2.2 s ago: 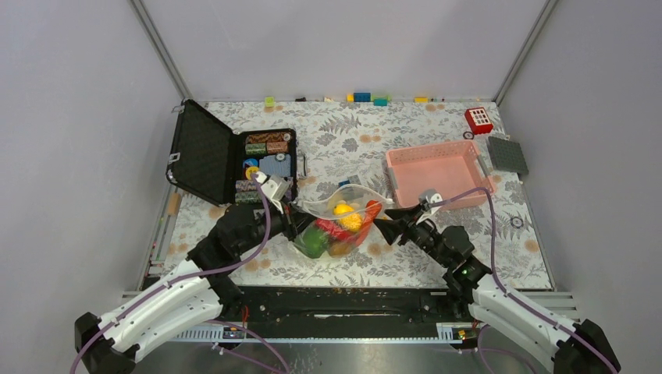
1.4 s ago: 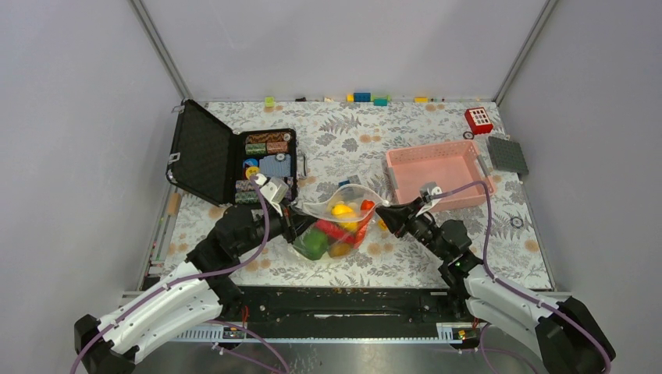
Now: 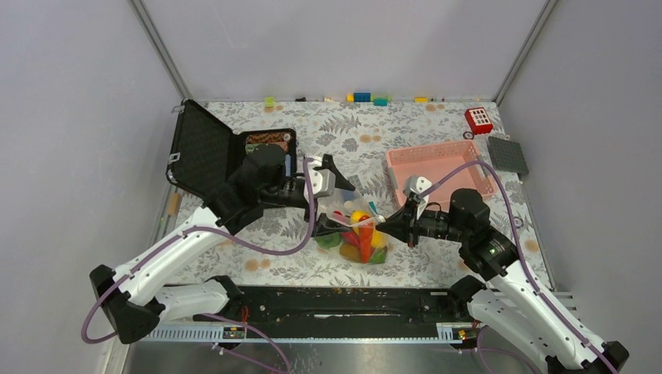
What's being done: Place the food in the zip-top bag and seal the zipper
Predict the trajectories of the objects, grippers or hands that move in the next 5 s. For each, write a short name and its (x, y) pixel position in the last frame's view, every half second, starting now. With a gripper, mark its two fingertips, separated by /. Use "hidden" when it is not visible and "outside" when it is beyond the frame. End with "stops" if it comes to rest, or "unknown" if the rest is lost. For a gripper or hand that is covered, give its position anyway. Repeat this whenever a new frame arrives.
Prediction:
clear zip-top bag of toy vegetables: (352, 229) (356, 231) (359, 232) (360, 234) (362, 237) (369, 237) (367, 238) (360, 237) (357, 239) stops
left gripper: (356, 189)/(351, 228) (367, 200)/(360, 227) (366, 211)/(363, 216) (368, 210)/(365, 215) (365, 211)/(364, 217) (367, 211)/(366, 216) (368, 211)/(367, 216) (364, 213)/(363, 218) (365, 213)/(361, 224) (372, 210)/(365, 232) (379, 219)/(373, 234)
right gripper: (378, 224)/(375, 227) (379, 218)/(377, 221) (381, 214)/(380, 217) (386, 209)/(376, 231) (379, 208)/(371, 228) (378, 211)/(368, 218) (375, 215)/(370, 219) (373, 218)/(369, 221) (372, 222)/(369, 225) (372, 227)/(369, 230) (377, 228)/(374, 231)

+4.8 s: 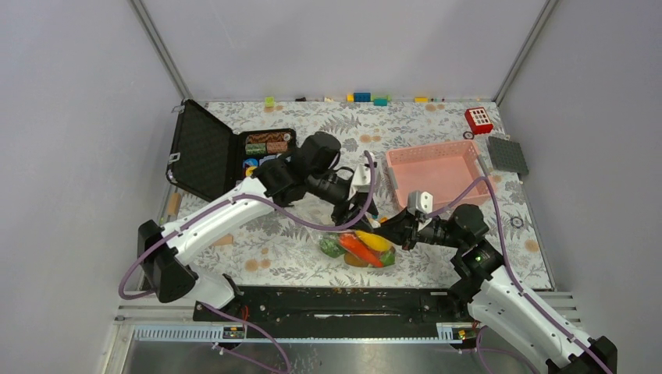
clear zip-top bag of toy vegetables: (357, 243) (356, 243) (357, 245) (357, 245) (360, 246) (362, 243) (366, 240) (369, 236) (373, 232) (361, 236) (350, 244)
left gripper: (379, 214)/(371, 230) (379, 222)/(374, 234) (380, 224)/(376, 233) (381, 224)/(377, 232) (380, 222)/(376, 227) (373, 218)/(369, 221) (362, 212)/(359, 216) (353, 208)/(351, 212) (349, 203)/(347, 208) (334, 205)/(331, 209) (322, 214)/(320, 218)
right gripper: (375, 228)/(372, 231) (378, 229)/(375, 232) (380, 230)/(377, 233) (382, 230)/(379, 234) (382, 228)/(379, 231) (384, 227)/(381, 229) (394, 222)/(392, 225) (403, 218)/(401, 222) (409, 220)/(406, 223) (397, 224)/(395, 227) (385, 231)/(383, 234)

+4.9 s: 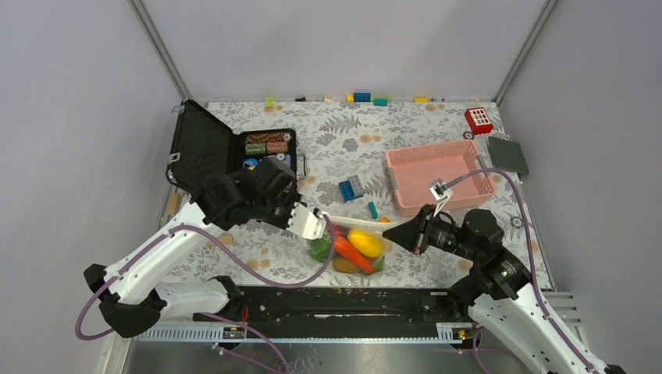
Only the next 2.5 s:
clear zip-top bag of toy vegetables: (349, 245) (357, 240) (357, 233) (353, 225) stops
left gripper: (320, 215)/(318, 219) (339, 202)/(333, 199) (337, 176)/(314, 132) (330, 95)/(313, 77) (311, 110)/(293, 91) (286, 152)/(271, 128)
right gripper: (384, 231)/(382, 235) (391, 227)/(389, 230) (391, 238)/(389, 241) (391, 230)/(381, 241) (419, 215)/(421, 234) (468, 205)/(451, 226)

